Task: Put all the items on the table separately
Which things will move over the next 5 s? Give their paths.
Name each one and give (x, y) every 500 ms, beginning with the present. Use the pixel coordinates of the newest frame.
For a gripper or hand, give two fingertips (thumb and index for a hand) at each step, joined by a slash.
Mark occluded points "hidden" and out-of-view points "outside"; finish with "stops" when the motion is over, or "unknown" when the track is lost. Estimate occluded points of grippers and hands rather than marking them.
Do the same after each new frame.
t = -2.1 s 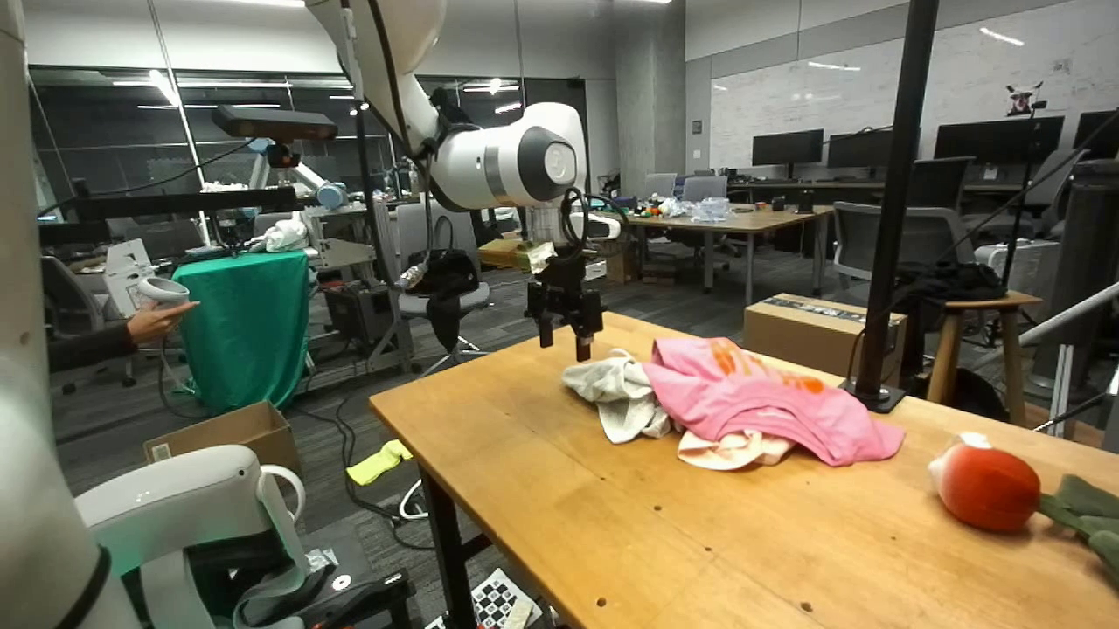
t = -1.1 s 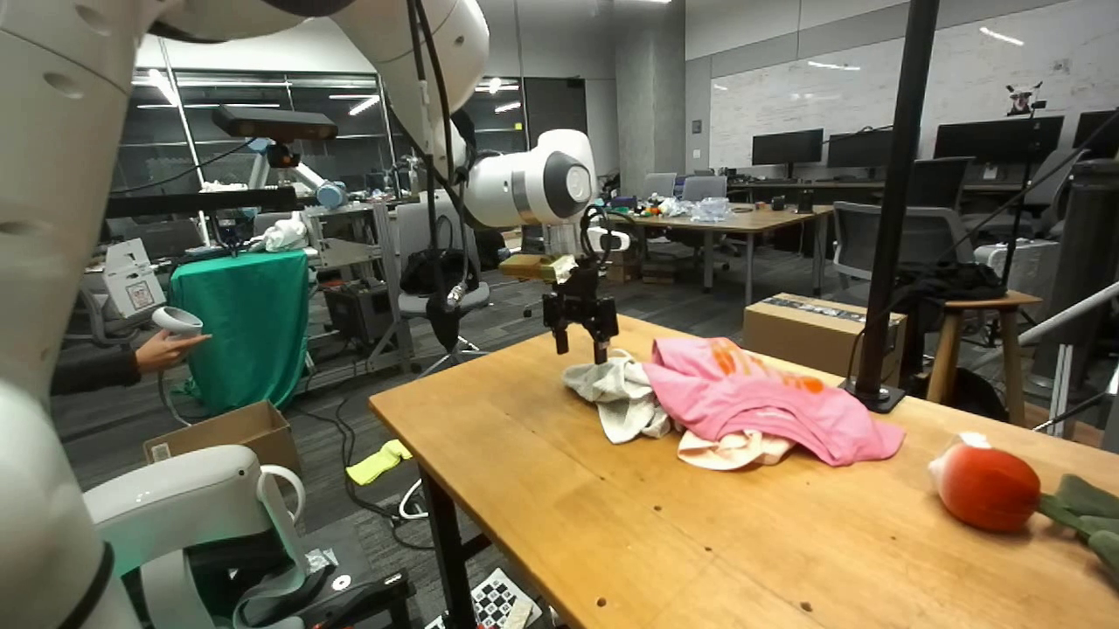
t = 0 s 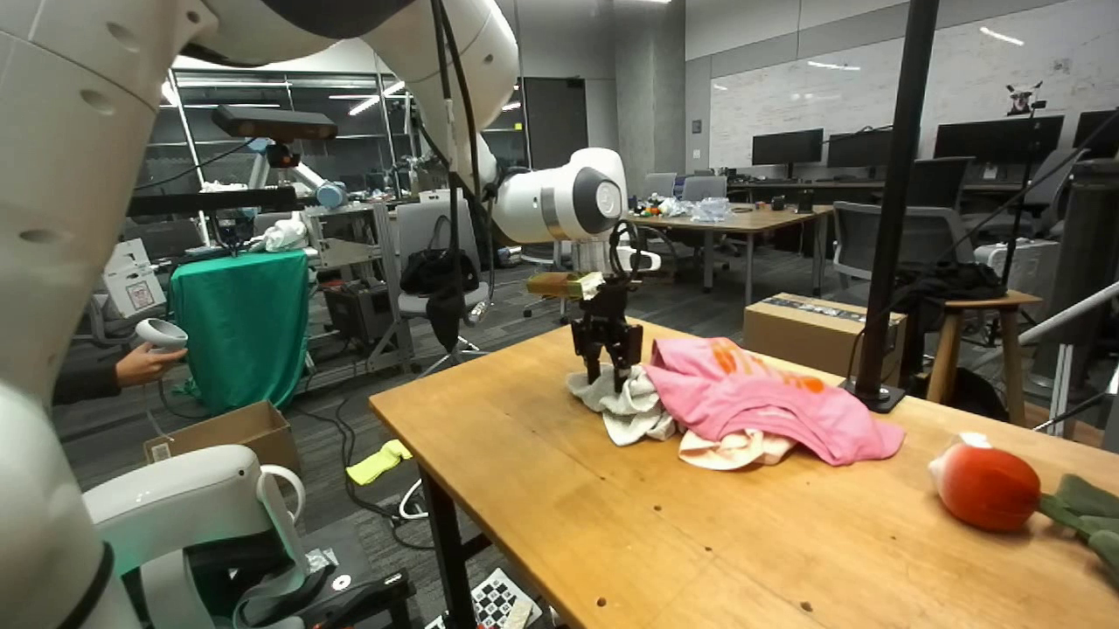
off-white towel: (622, 402) (624, 402) (590, 400) (553, 398) (508, 398) (471, 402) stops
human hand: (150, 342)/(187, 351) (137, 323)/(174, 335) (130, 306)/(165, 316) (123, 289)/(157, 298) (123, 281)/(157, 289) (132, 285)/(166, 293) (137, 289)/(175, 296) (148, 301)/(188, 307) (156, 309)/(196, 318) (168, 307)/(208, 315) (180, 305)/(221, 310)
gripper: (622, 391)/(596, 383) (615, 395)/(610, 394) (592, 383)/(587, 382) (531, 370)/(526, 369) (472, 376)/(468, 375) (432, 381)/(427, 380) (435, 387)/(427, 385) (457, 387)/(428, 377) (509, 383)/(471, 373) (579, 369)/(538, 369) (624, 329)/(582, 335)

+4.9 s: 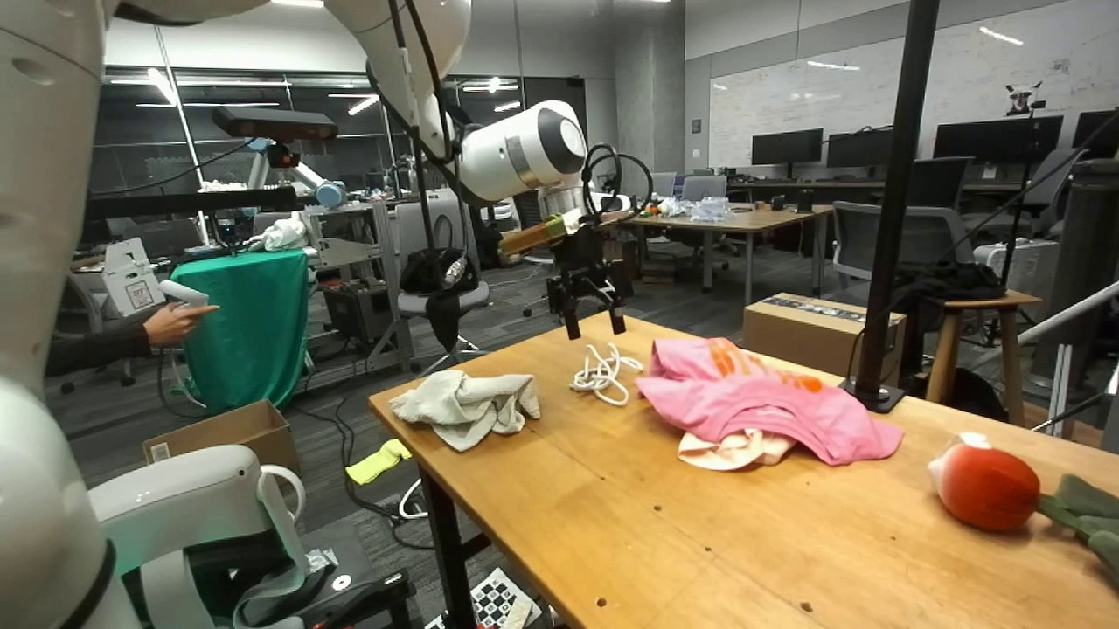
pink T-shirt: (764, 400) (764, 400) (764, 400) (764, 400) (764, 400) (764, 400) (765, 401) (767, 401) (771, 403) (786, 405) (798, 408)
peach T-shirt: (740, 416) (740, 416) (740, 416) (740, 416) (740, 416) (740, 416) (740, 416) (740, 416) (743, 416) (755, 417) (765, 418)
human hand: (180, 302)/(220, 308) (182, 324)/(223, 329) (179, 342)/(219, 348) (168, 347)/(209, 356) (157, 341)/(203, 348) (159, 351)/(206, 359) (158, 360)/(203, 368) (157, 369)/(199, 376) (154, 377)/(194, 383) (147, 380)/(189, 386) (135, 386)/(176, 392)
gripper: (620, 333)/(577, 339) (650, 317)/(608, 325) (690, 332)/(644, 339) (717, 351)/(670, 358) (716, 355)/(668, 361) (696, 360)/(649, 362) (702, 370)/(654, 372) (714, 374)/(667, 375) (718, 385)/(688, 384) (721, 393)/(719, 393) (737, 390)/(735, 390)

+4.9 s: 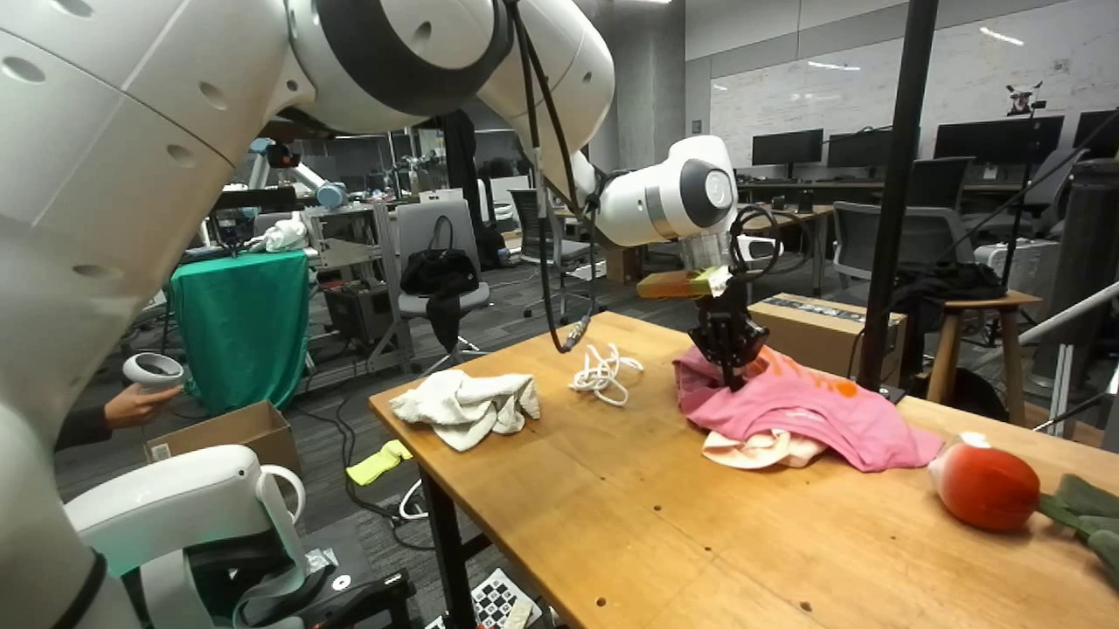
pink T-shirt: (799, 407) (788, 412) (781, 441) (774, 482) (769, 517) (766, 535) (764, 550) stops
peach T-shirt: (766, 418) (759, 422) (762, 458) (762, 497) (761, 527) (756, 530) stops
human hand: (142, 383)/(184, 388) (87, 407)/(125, 417) outside outside outside outside outside (74, 339)/(110, 352) (109, 329)/(158, 332) (130, 336)/(178, 340) (143, 341)/(188, 344)
gripper: (738, 391)/(735, 390) (713, 406)/(711, 405) (707, 449)/(704, 448) (707, 489)/(705, 488) (677, 526)/(675, 524) (666, 552)/(663, 549) (700, 499)/(673, 481) (708, 414)/(659, 403) (683, 366)/(636, 360) (660, 356)/(617, 348) (637, 382)/(597, 370)

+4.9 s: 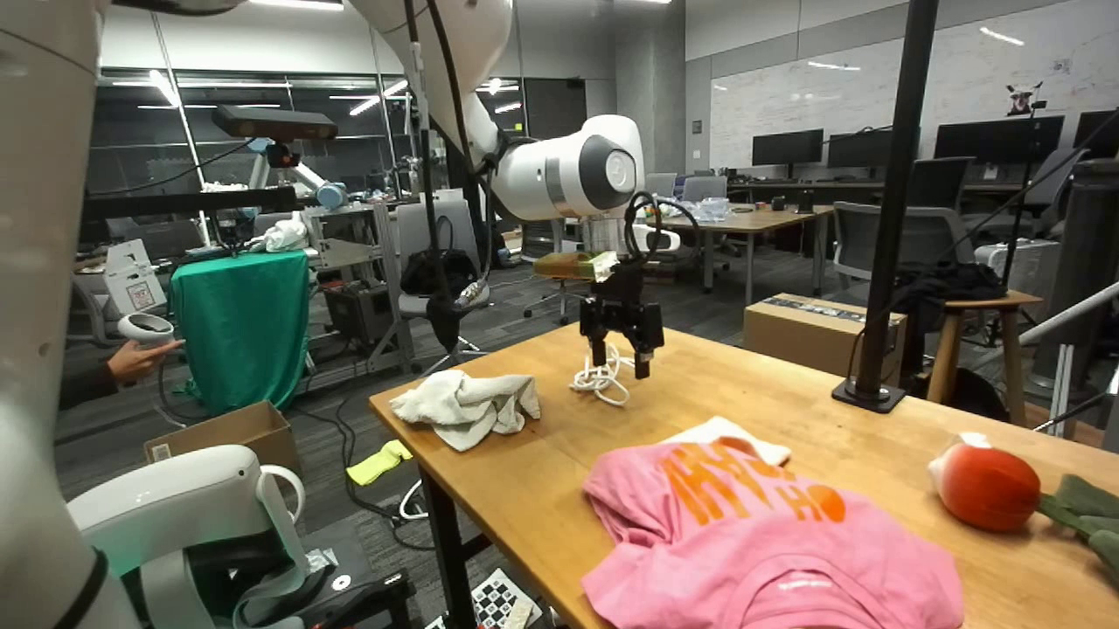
white rope: (605, 374) (605, 374) (605, 377) (597, 375) (573, 371) (544, 367) (526, 361) (525, 356) (530, 354) stops
human hand: (138, 339)/(184, 342) (155, 347)/(199, 350) (171, 360)/(213, 363) (178, 346)/(220, 346) (189, 333)/(230, 333) (198, 324)/(238, 323) (201, 312)/(242, 311) (187, 297)/(229, 298) (128, 327)/(173, 333) (86, 352)/(128, 362) (69, 369)/(97, 382)
gripper: (642, 377)/(602, 366) (631, 387)/(592, 375) (648, 394)/(609, 383) (650, 398)/(611, 387) (617, 390)/(581, 379) (586, 383)/(552, 373) (564, 376)/(533, 365) (569, 360)/(538, 351) (618, 329)/(585, 322) (710, 344)/(671, 335) (738, 387)/(700, 375)

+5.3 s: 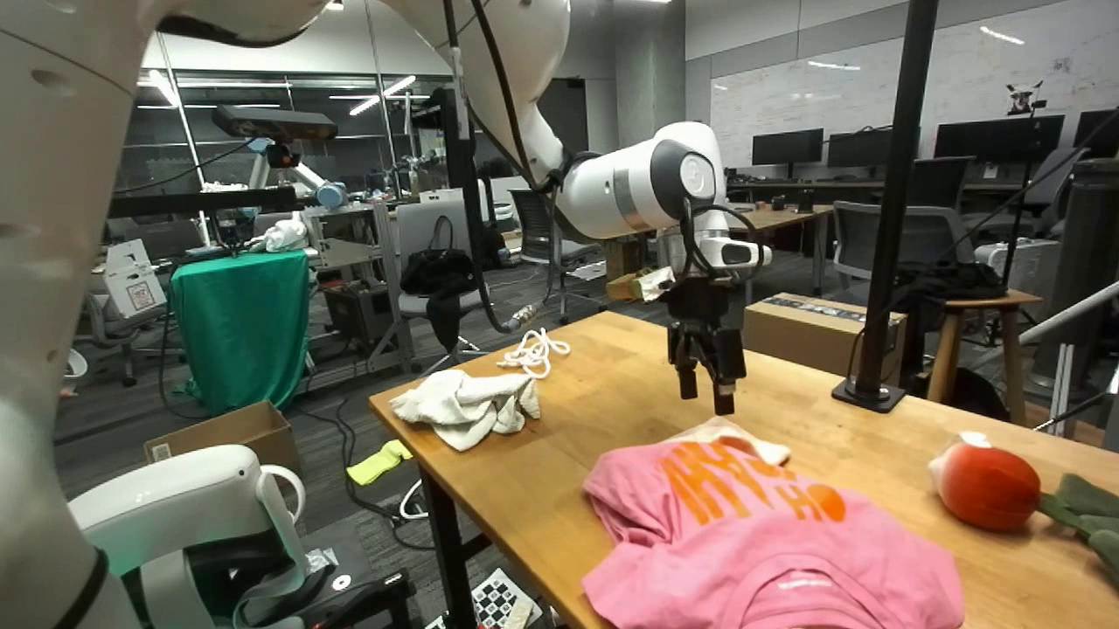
pink T-shirt: (764, 550) (764, 550) (764, 550) (762, 548) (760, 545) (755, 535) (746, 497) (734, 439) (727, 407) (736, 439) (750, 457)
peach T-shirt: (752, 533) (752, 533) (752, 533) (751, 533) (750, 533) (746, 528) (743, 488) (743, 420) (744, 373) (751, 352) (752, 283)
human hand: (61, 379)/(77, 395) (63, 397)/(83, 410) (61, 409)/(80, 421) (66, 402)/(90, 410) (69, 399)/(95, 406) (73, 371)/(99, 377) outside outside outside outside outside
gripper: (726, 413)/(692, 400) (730, 443)/(696, 427) (740, 461)/(704, 441) (735, 475)/(695, 453) (707, 478)/(677, 461) (692, 474)/(685, 471) (703, 420)/(700, 418) (727, 314)/(724, 313) (729, 294)/(726, 293) (743, 268)/(739, 267) (742, 166)/(738, 166)

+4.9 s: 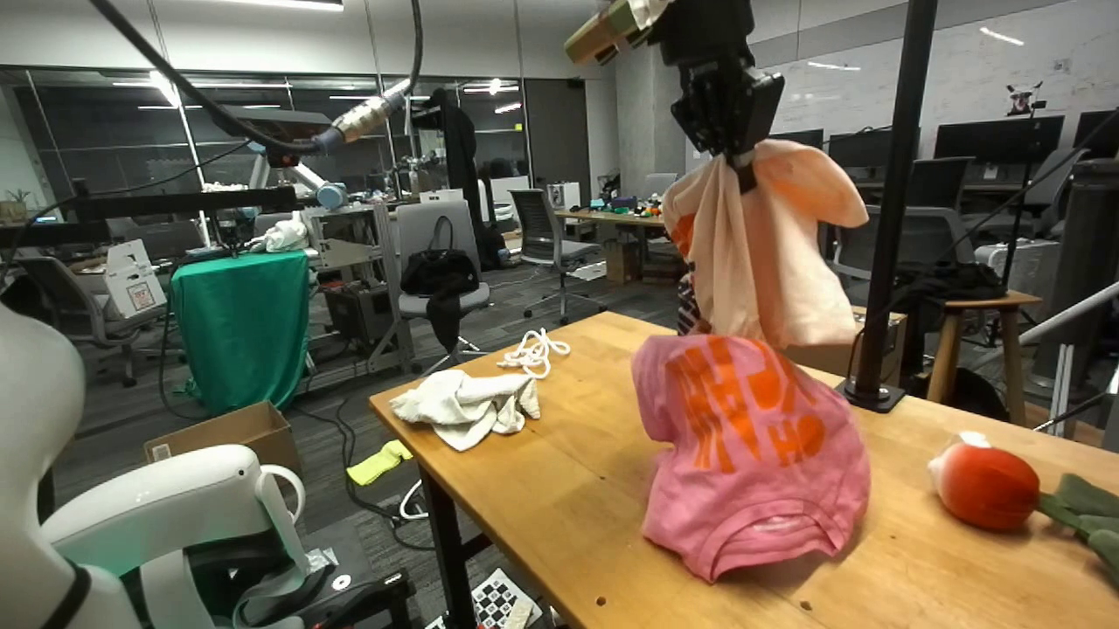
pink T-shirt: (752, 454) (745, 464) (738, 473) (731, 482) stops
peach T-shirt: (761, 288) (730, 270) (699, 253) (671, 236) (688, 241) (707, 250) (718, 278) (725, 315) (732, 352) stops
human hand: outside outside outside (120, 178)/(161, 187) (145, 204)/(187, 212) (159, 213)/(196, 216) (141, 261)/(166, 268) (107, 334)/(120, 348) (74, 406)/(73, 428) (78, 416)/(76, 439) (84, 419)/(80, 440)
gripper: (748, 191)/(744, 191) (719, 127)/(716, 127) (681, 115)/(677, 115) (670, 128)/(667, 129) (690, 135)/(687, 136) (715, 149)/(712, 149) (730, 157)/(728, 157) (745, 156)/(733, 157) (762, 148)/(729, 153) (748, 136)/(703, 158) (701, 77)/(641, 117)

